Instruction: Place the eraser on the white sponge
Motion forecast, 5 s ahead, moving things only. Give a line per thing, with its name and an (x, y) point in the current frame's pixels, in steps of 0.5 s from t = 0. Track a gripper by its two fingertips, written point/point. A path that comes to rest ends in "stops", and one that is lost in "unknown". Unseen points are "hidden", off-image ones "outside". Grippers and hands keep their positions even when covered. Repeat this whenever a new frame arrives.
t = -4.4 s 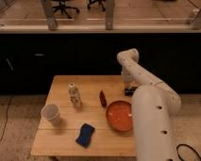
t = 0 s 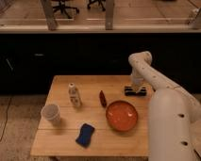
robot's right gripper: (137, 92)/(134, 90) (140, 94)/(130, 88) (144, 95)/(130, 85) (145, 95)/(131, 84) (145, 96)/(131, 85) (144, 97)/(130, 85) (142, 97)/(129, 86) (139, 96)/(129, 88) (135, 93)/(133, 92) (135, 92)/(134, 92) (134, 92)/(133, 91)

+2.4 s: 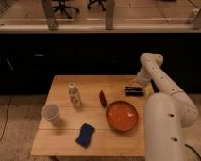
black striped eraser: (135, 91) (135, 91) (135, 91) (136, 92) (137, 93) (138, 93) (136, 90) (135, 89) (132, 91) (129, 95) (125, 99)
robot's right gripper: (144, 97)/(130, 85) (143, 97)/(129, 86) (141, 97)/(129, 87) (136, 94)/(132, 91) (135, 93)/(134, 92) (134, 92)/(134, 91) (133, 90)/(132, 89) (131, 88)/(130, 87) (129, 90)/(128, 90) (125, 95)/(124, 94) (121, 99)/(120, 98)

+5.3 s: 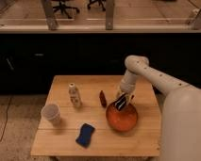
black striped eraser: (124, 101) (119, 107) (113, 110) (110, 115) (106, 119) (102, 123) (99, 127) (95, 130) (91, 133) (88, 135) (85, 135)
robot's right gripper: (119, 101)/(118, 100) (115, 106)/(114, 106) (109, 110)/(108, 110) (105, 114)/(103, 113) (102, 119)/(100, 119) (98, 123)/(97, 123) (95, 127)/(93, 127) (90, 131)/(89, 131) (87, 134)/(85, 134) (84, 136)/(82, 136) (80, 138)/(79, 138)

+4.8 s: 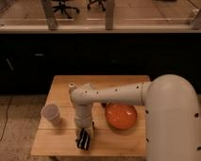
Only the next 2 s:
robot's right gripper: (81, 138)/(80, 138) (79, 138)/(78, 138) (80, 137)/(76, 138) (87, 137)/(69, 138) (90, 136)/(67, 137)

